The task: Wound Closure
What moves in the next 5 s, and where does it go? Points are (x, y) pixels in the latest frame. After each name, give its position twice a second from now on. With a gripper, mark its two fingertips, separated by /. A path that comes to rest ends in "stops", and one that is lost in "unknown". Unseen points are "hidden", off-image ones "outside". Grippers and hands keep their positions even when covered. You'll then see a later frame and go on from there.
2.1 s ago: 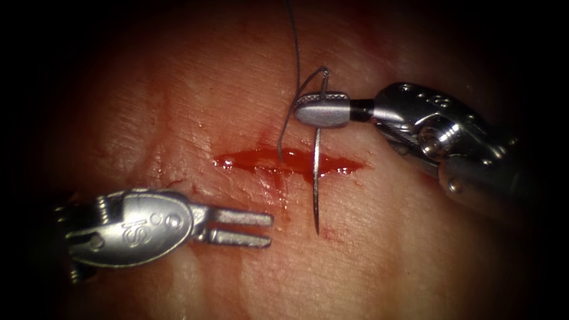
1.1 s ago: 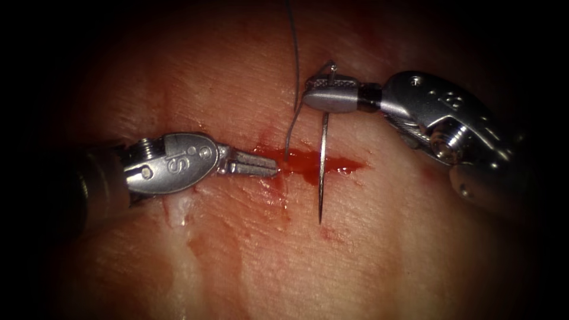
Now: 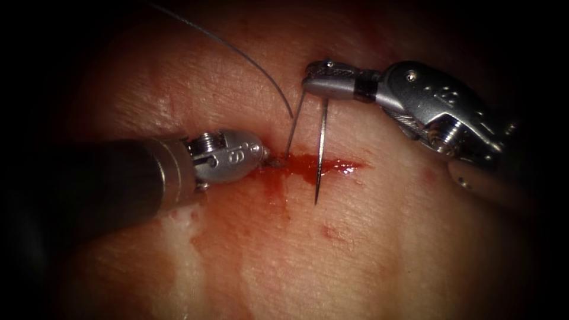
curved metal suture needle: (323, 132) (311, 119) (301, 113) (294, 115) (286, 119) (282, 124) (282, 133) (282, 138) (281, 145) (281, 149) (281, 153)
thin gray suture thread: (271, 80) (274, 81) (273, 81) (266, 79) (261, 80) (267, 84) (267, 88) (267, 91) stops
left gripper: (283, 162)/(281, 165) (271, 160)/(269, 164) (262, 159)/(260, 164) (258, 160)/(256, 165) (254, 161)/(252, 165) (251, 161)/(249, 166) (248, 163)/(245, 167) (240, 169)/(236, 174) (241, 185)/(236, 190) (243, 201)/(238, 208) (244, 218)/(239, 227)
right gripper: (306, 69)/(302, 84) (296, 55)/(291, 70) (286, 49)/(281, 64) (276, 54)/(271, 68) (266, 61)/(262, 76) (264, 67)/(260, 84) (263, 79)/(260, 95) (263, 84)/(259, 101) (261, 88)/(258, 104) (262, 91)/(258, 106) (262, 94)/(258, 109)

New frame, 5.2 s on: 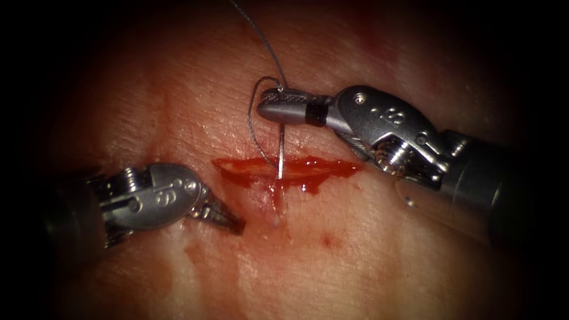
curved metal suture needle: (281, 155) (280, 158) (278, 172) (277, 183) (281, 177) (284, 171) (284, 176) (287, 206) (247, 231) (222, 206) (209, 173)
thin gray suture thread: (264, 92) (264, 91) (265, 92) (265, 94) (264, 97) (262, 103) (260, 107) (256, 118) (275, 114) (280, 119) (274, 124)
left gripper: (244, 225)/(240, 234) (245, 223)/(241, 233) (244, 222)/(239, 232) (244, 220)/(240, 231) (256, 209)/(246, 246) (286, 197)/(260, 280) (306, 214)/(300, 236) (308, 226)/(303, 244) (271, 261)/(261, 283) (249, 237)/(237, 259) (234, 197)/(225, 220)
right gripper: (262, 95)/(258, 109) (261, 101)/(257, 116) (258, 125)/(255, 138) (261, 144)/(255, 166) (291, 126)/(283, 167) (341, 98)/(335, 144) (348, 101)/(342, 147) (348, 107)/(342, 153) (341, 115)/(336, 162) (313, 141)/(311, 199) (278, 164)/(277, 228)

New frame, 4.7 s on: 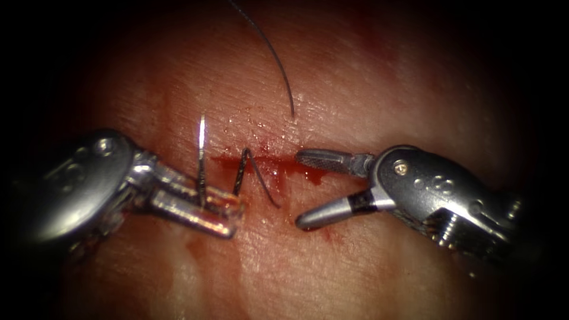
curved metal suture needle: (216, 182) (204, 166) (205, 169) (192, 146) (177, 67) (178, 11) (167, 28) (155, 68) (180, 137) (87, 95) (96, 100)
thin gray suture thread: (277, 124) (272, 124) (273, 125) (270, 123) (264, 113) (260, 105) (258, 109) (259, 123) (269, 164) (218, 147) (223, 147)
left gripper: (244, 211)/(232, 233) (228, 188)/(220, 212) (230, 192)/(222, 216) (216, 168)/(207, 191) (197, 83)/(189, 102) (192, 22)/(184, 38) (180, 41)/(172, 59) (175, 84)/(167, 107) (204, 153)/(198, 175) (97, 107)/(92, 120) (113, 109)/(109, 125)
right gripper: (296, 156)/(296, 222) (266, 170)/(264, 231) (256, 171)/(254, 222) (275, 168)/(272, 219) (296, 166)/(292, 222) (285, 176)/(279, 229) (273, 190)/(265, 228) (298, 209)/(297, 220) (290, 287)/(289, 302) (296, 221)/(291, 296) (285, 191)/(276, 246)

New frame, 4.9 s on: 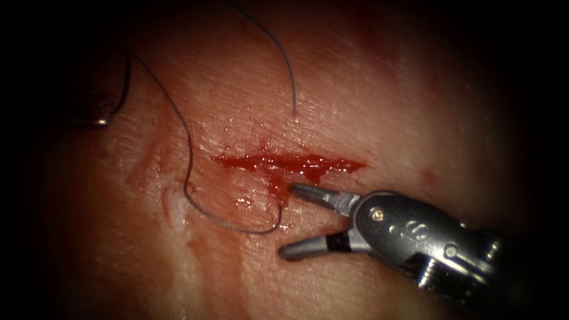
curved metal suture needle: (94, 99) (105, 106) (117, 118) (124, 125) hidden hidden (100, 122) (119, 171) (89, 169) hidden hidden
thin gray suture thread: (220, 147) (233, 149) (256, 180) (265, 185) (257, 167) (255, 158) (268, 166) (301, 220) (293, 226) (305, 186) (297, 167)
left gripper: (109, 108)/(106, 124) (127, 112)/(121, 131) (139, 128)/(133, 149) (146, 138)/(140, 160) outside outside (106, 133)/(100, 153) (121, 187)/(113, 211) (75, 179)/(68, 204) outside outside
right gripper: (291, 188)/(279, 253) (264, 204)/(262, 214) (321, 276)/(319, 280) (354, 300)/(350, 319) (338, 247)/(332, 304) (290, 211)/(285, 256) (251, 210)/(249, 220) outside outside (438, 293)/(431, 314) (346, 236)/(339, 281)

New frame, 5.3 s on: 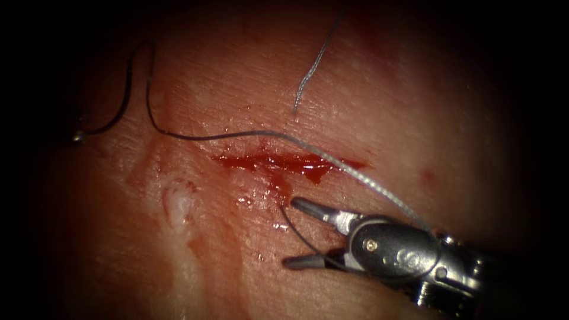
curved metal suture needle: (96, 108) (126, 138) (112, 135) (111, 135) (108, 133) (114, 137) (119, 139) stops
thin gray suture thread: (292, 156) (280, 166) (297, 226) (300, 247) (234, 249) (218, 249) (218, 249) (218, 249) (218, 249) (218, 249) (224, 242)
left gripper: (84, 123)/(81, 138) (138, 156)/(131, 176) (106, 144)/(99, 167) (103, 142)/(97, 165) (97, 140)/(92, 163) (106, 147)/(102, 170) (115, 153)/(110, 175) (118, 155)/(114, 176) stops
right gripper: (292, 202)/(284, 262) (259, 209)/(257, 219) outside outside (481, 253)/(471, 311) (438, 131)/(422, 185) (363, 72)/(346, 123) (292, 74)/(275, 121) (285, 69)/(270, 108) (284, 66)/(278, 81) (284, 44)/(280, 54)

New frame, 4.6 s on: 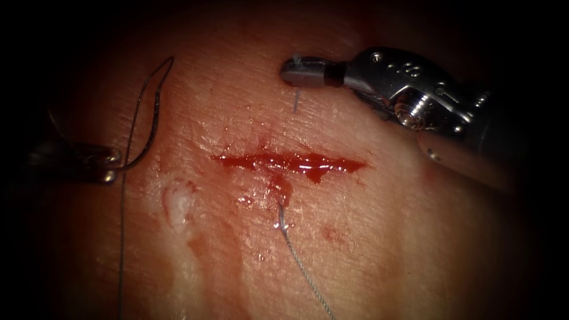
curved metal suture needle: (121, 140) (121, 140) (116, 100) (110, 60) (158, 23) hidden hidden hidden hidden hidden hidden
thin gray suture thread: (218, 249) (226, 240) (228, 230) (230, 220) (222, 212) (254, 204) (283, 200) (283, 200) (283, 200) (278, 203) (269, 206)
left gripper: (118, 156)/(114, 178) (118, 156)/(114, 178) (127, 111)/(128, 132) (136, 66)/(142, 85) (195, 26)/(202, 41) (209, 6)/(220, 53) (204, 19)/(210, 104) (217, 78)/(203, 184) (288, 213)/(256, 308) (314, 254)/(294, 292) (304, 238)/(298, 254)
right gripper: (284, 65)/(280, 76) (284, 39)/(280, 49) (338, 50)/(330, 81) (393, 60)/(380, 113) (398, 92)/(384, 147) (393, 106)/(380, 161) (387, 109)/(373, 164) (383, 111)/(370, 166) (383, 113)/(370, 168) (373, 131)/(363, 192) (352, 156)/(347, 226)

